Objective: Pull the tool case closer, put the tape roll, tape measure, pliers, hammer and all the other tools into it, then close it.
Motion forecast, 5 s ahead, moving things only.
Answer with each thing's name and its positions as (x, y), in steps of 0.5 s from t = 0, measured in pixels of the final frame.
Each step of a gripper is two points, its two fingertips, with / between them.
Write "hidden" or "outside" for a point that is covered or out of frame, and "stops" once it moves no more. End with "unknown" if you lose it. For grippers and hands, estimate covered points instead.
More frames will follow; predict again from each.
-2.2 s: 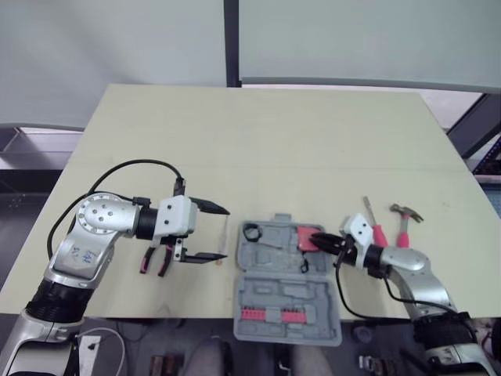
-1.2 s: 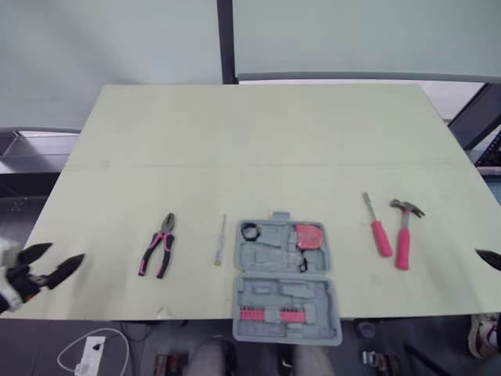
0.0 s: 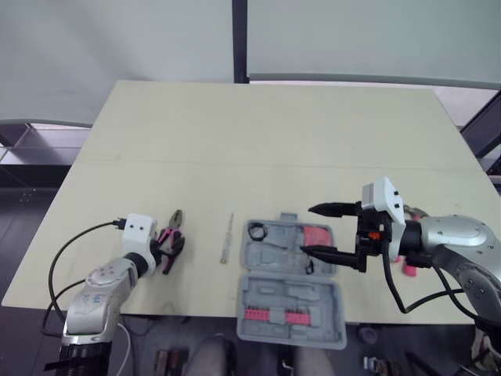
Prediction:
pink and black pliers: (168, 242) (162, 230) (202, 226) (253, 224) (258, 226) (274, 238) (285, 247) (277, 251) (269, 255) stops
black tape roll: (254, 231) (254, 231) hidden hidden hidden hidden (253, 231) (248, 232) (243, 232) stops
left gripper: (165, 241)/(182, 242) (157, 229)/(175, 228) (199, 222)/(210, 230) (254, 217)/(255, 236) (251, 219)/(251, 240) (224, 229)/(220, 259) (202, 236)/(196, 274) (204, 232)/(198, 270) (206, 229)/(200, 266) (211, 226)/(205, 263) (216, 224)/(211, 261)
right gripper: (308, 209)/(299, 248) (307, 207)/(298, 246) (290, 206)/(285, 245) (269, 206)/(269, 243) (275, 225)/(275, 232) (293, 236)/(293, 243) (306, 245)/(306, 253) (299, 249)/(299, 257) (291, 252)/(291, 260) (285, 250)/(285, 256) (279, 247)/(279, 252)

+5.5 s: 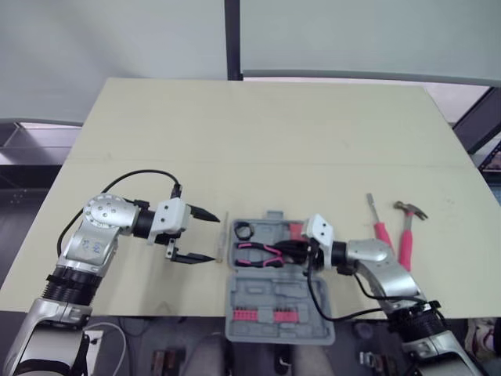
pink and black pliers: (268, 255) (269, 256) (269, 257) (269, 257) (269, 257) (269, 257) (269, 257) (272, 257) (278, 252) (280, 238) (279, 228)
grey tool case: (279, 282) (279, 282) (279, 282) (279, 282) (279, 282) (279, 282) (279, 282) (282, 283) (287, 277) (289, 262) (287, 250)
pink tape measure: (302, 237) (302, 237) (302, 237) (302, 237) (302, 237) (302, 237) (302, 237) (306, 238) (313, 234) (315, 222) (311, 212)
black tape roll: (243, 232) (243, 232) (243, 232) (243, 232) (243, 232) (243, 232) (243, 232) (247, 232) (255, 227) (259, 214) (256, 205)
left gripper: (221, 221)/(216, 259) (217, 224)/(214, 261) (181, 227)/(186, 260) (115, 231)/(133, 258) (137, 235)/(150, 264) (189, 250)/(193, 278) (221, 270)/(220, 285) (229, 275)/(229, 278) (243, 265)/(243, 268) (251, 248)/(251, 251) (250, 238)/(250, 242)
right gripper: (273, 244)/(273, 248) (287, 238)/(286, 243) (377, 239)/(364, 253) (484, 248)/(467, 272) (461, 237)/(444, 265) (398, 243)/(386, 268) (348, 267)/(347, 278) (338, 276)/(338, 279) (329, 273)/(329, 276) (326, 258)/(326, 261) (323, 245)/(323, 248)

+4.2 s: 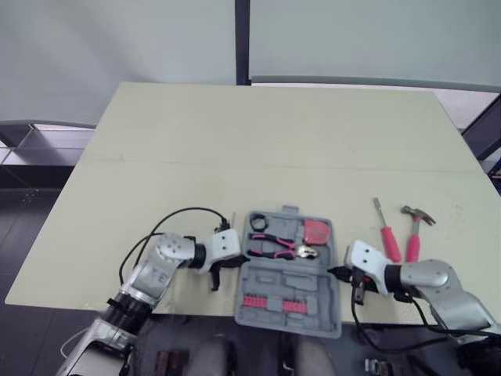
pink and black pliers: (280, 248) (280, 232) (277, 228) (275, 228) (275, 227) (277, 230) (277, 230) (277, 230) (277, 230) (277, 230) (281, 230)
grey tool case: (289, 273) (289, 254) (285, 249) (284, 249) (283, 248) (287, 251) stops
pink tape measure: (316, 232) (314, 216) (310, 211) (308, 211) (308, 211) (308, 211) (308, 211) (308, 211) (308, 211) (308, 211) (313, 213)
black tape roll: (259, 222) (258, 209) (255, 206) (253, 207) (253, 207) (253, 207) (253, 207) (253, 207) (253, 207) (253, 207) (259, 208)
left gripper: (250, 258)/(250, 261) (252, 242)/(252, 245) (249, 238)/(249, 241) (247, 238)/(247, 241) (244, 238)/(244, 241) (214, 236)/(217, 244) (124, 224)/(141, 248) (110, 214)/(131, 234) (160, 226)/(176, 237) (214, 240)/(224, 241) (218, 238)/(226, 238)
right gripper: (327, 269)/(327, 273) (325, 250)/(325, 253) (321, 244)/(321, 248) (319, 244)/(319, 247) (321, 242)/(321, 245) (362, 242)/(356, 249) (483, 244)/(453, 268) (499, 239)/(472, 262) (431, 237)/(408, 266) (356, 235)/(338, 271) (344, 231)/(325, 269)

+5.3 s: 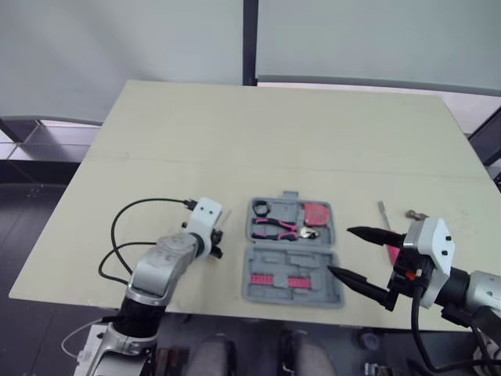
clear tester screwdriver: (216, 230) (211, 218) (236, 226) (262, 242) (271, 245) (280, 249) (283, 251) (284, 252) stops
left gripper: (213, 235)/(220, 235) (213, 217)/(217, 220) (238, 223)/(239, 228) (265, 240)/(266, 245) (275, 244)/(275, 249) (283, 248)/(283, 252) (284, 249)/(284, 253) (284, 249)/(283, 253) (284, 252)/(283, 255) (289, 251)/(288, 254) (290, 252)/(289, 255)
right gripper: (346, 229)/(326, 267) (367, 245)/(349, 284) (373, 261)/(355, 298) (378, 269)/(358, 304) (374, 269)/(354, 303) (371, 269)/(351, 304) (374, 269)/(354, 304) (379, 269)/(359, 303) (383, 268)/(363, 302) stops

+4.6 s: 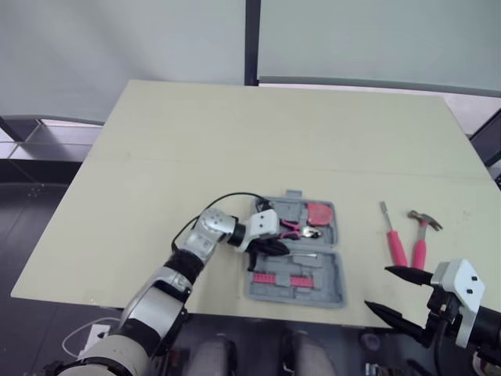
clear tester screwdriver: (287, 254) (287, 255) (280, 254) stops
pink-handled hammer: (420, 244) (420, 244) (414, 240) (410, 238) (410, 238) (410, 238) (410, 238) (416, 238) (415, 240) (374, 268) (364, 275)
pink tape measure: (318, 215) (318, 215) (313, 214) (310, 213) (310, 213) (310, 213) (310, 213) (310, 213) (306, 211) stops
black tape roll: (263, 208) (263, 208) (258, 209) (255, 209) (255, 209) (255, 209) (255, 209) (255, 209) (252, 208) stops
left gripper: (290, 251)/(289, 254) (290, 252)/(290, 255) (247, 232)/(249, 254) (156, 237)/(167, 263) (122, 225)/(142, 248) (234, 196)/(239, 239) (250, 191)/(254, 238) (255, 193)/(257, 242) (243, 211)/(241, 259) (241, 229)/(234, 277) (243, 230)/(236, 278)
right gripper: (384, 268)/(364, 301) (384, 268)/(364, 302) (415, 262)/(392, 293) (488, 265)/(457, 287) (499, 244)/(476, 269) (413, 222)/(427, 240) (406, 222)/(417, 229) (407, 224)/(418, 227) (406, 226)/(414, 229) (362, 256)/(371, 258) (365, 244)/(356, 253)

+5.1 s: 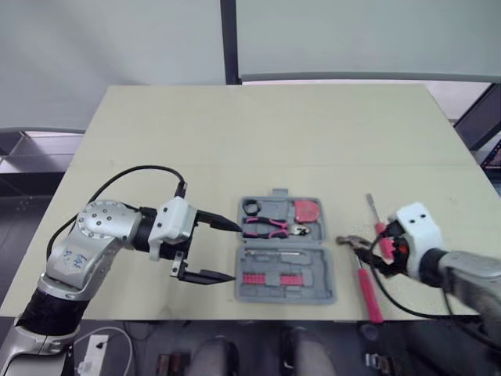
pink-handled hammer: (363, 276) (361, 274) (361, 274) (359, 273) (351, 269) (360, 265) (358, 257) (357, 249) (359, 245) stops
left gripper: (243, 230)/(236, 278) (244, 227)/(239, 275) (243, 225)/(241, 272) (244, 220)/(242, 268) (246, 215)/(243, 263) (246, 212)/(244, 259) (249, 214)/(247, 260) (249, 214)/(247, 260) (250, 213)/(248, 260) (252, 212)/(249, 259) (254, 211)/(250, 258)
right gripper: (368, 240)/(355, 251) (357, 236)/(364, 269) (353, 233)/(343, 244) (348, 238)/(341, 247) (353, 244)/(350, 251) (369, 249)/(366, 256) (371, 269)/(370, 275) (363, 261)/(362, 266) (361, 254)/(360, 260) (357, 258)/(354, 265) (354, 261)/(350, 269)

